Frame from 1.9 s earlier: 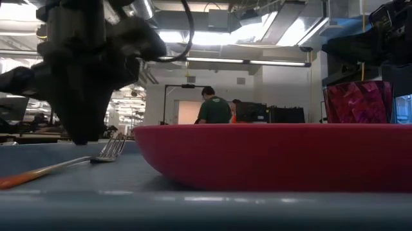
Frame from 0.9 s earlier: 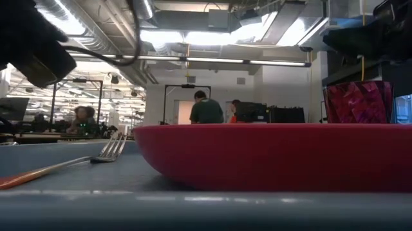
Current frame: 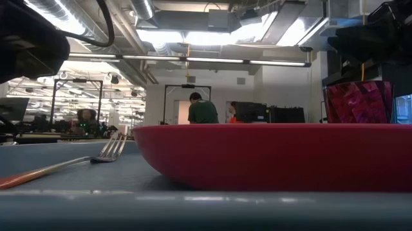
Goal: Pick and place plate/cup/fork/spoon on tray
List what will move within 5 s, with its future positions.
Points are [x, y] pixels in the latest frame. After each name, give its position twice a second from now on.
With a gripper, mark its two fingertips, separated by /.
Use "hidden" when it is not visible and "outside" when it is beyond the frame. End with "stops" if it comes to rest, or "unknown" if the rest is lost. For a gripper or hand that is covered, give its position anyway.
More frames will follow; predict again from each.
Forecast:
orange-handled spoon: hidden hidden hidden hidden hidden hidden hidden [84, 124] [84, 140] [82, 164] [80, 172]
robot's left gripper: outside outside outside outside outside outside [37, 102]/[38, 102] [116, 113]/[116, 113] [127, 140]/[128, 139] [123, 151]/[127, 149] [123, 157]/[132, 152]
robot's right gripper: [337, 36]/[330, 43] [337, 37]/[330, 44] [337, 37]/[330, 44] [337, 40]/[330, 47] [339, 38]/[331, 46] [338, 44]/[331, 51] [338, 44]/[331, 51] [338, 47]/[331, 54] [338, 50]/[331, 56] stops

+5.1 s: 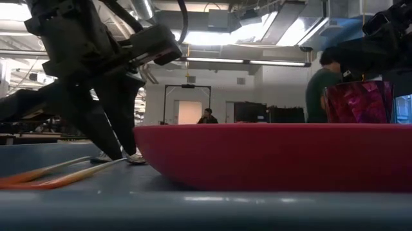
robot's left gripper: [123, 157]/[132, 153] [127, 132]/[135, 128] [147, 129]/[153, 126] [166, 121]/[167, 120] [171, 117]/[171, 117] [167, 117]/[167, 117] [174, 112]/[174, 112] [172, 111]/[172, 111] [172, 113]/[172, 112] [155, 123]/[155, 123] [156, 124]/[156, 124]

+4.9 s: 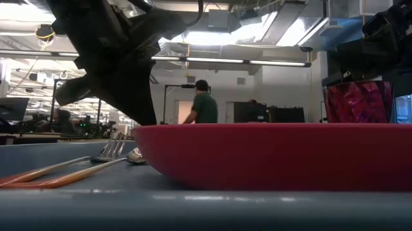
orange-handled spoon: [80, 173] [80, 173] [82, 169] [86, 167] [95, 173] stops
robot's left gripper: [154, 125]/[154, 125] [156, 133]/[156, 133] [150, 149]/[150, 149] [147, 152]/[147, 152] [146, 151]/[146, 151] [145, 141]/[145, 141] [166, 45]/[166, 45] [152, 23]/[152, 23] [109, 29]/[109, 29] [88, 42]/[88, 42] [81, 45]/[81, 45]
robot's right gripper: [338, 53]/[331, 59] [338, 52]/[331, 59] [338, 53]/[331, 59] [338, 53]/[331, 59] [338, 53]/[331, 59] [338, 53]/[331, 59] [335, 55]/[328, 60] [342, 41]/[334, 47] [344, 48]/[337, 54] [350, 40]/[342, 47] [349, 38]/[341, 45]

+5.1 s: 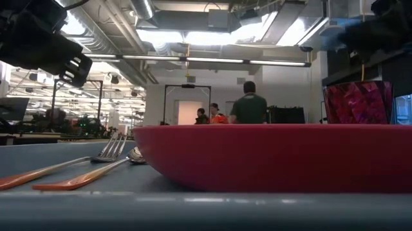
robot's left gripper: [80, 48]/[80, 48] [80, 48]/[80, 48] [80, 48]/[80, 48] [80, 48]/[80, 48] [80, 48]/[80, 48] [80, 48]/[80, 48] [88, 44]/[88, 44] [114, 21]/[114, 21] outside outside [86, 5]/[86, 5]
robot's right gripper: [349, 35]/[341, 42] [349, 6]/[341, 14] outside/[341, 7] [349, 20]/[340, 25] [345, 49]/[336, 52] [341, 57]/[333, 59] [340, 66]/[331, 69] stops

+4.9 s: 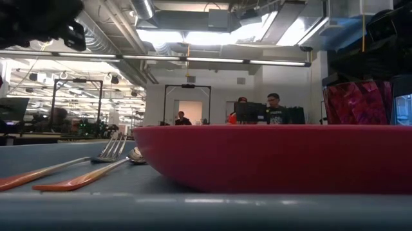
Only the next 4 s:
robot's left gripper: outside [79, 40]/[79, 40] [88, 48]/[88, 48] [94, 46]/[94, 46] stops

